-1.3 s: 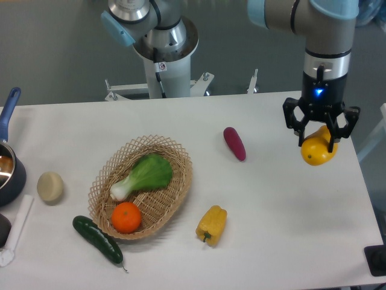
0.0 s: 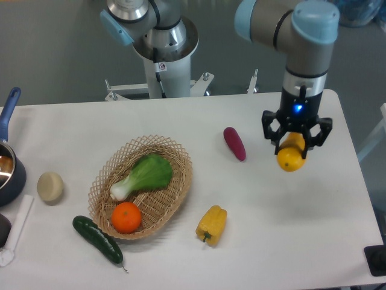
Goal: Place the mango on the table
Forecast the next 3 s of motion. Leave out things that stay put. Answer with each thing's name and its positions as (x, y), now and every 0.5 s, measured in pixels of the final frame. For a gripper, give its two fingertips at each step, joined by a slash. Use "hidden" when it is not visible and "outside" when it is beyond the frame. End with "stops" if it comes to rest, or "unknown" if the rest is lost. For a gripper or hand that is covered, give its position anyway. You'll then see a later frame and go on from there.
yellow mango: (291, 152) (275, 178) (294, 210) (297, 222) (286, 221) (280, 221) (280, 221)
gripper: (297, 156)/(280, 154) (278, 180)/(263, 177) (300, 211)/(285, 208) (304, 224)/(288, 221) (311, 225)/(283, 219) (330, 215)/(294, 207) (367, 160)/(326, 153)

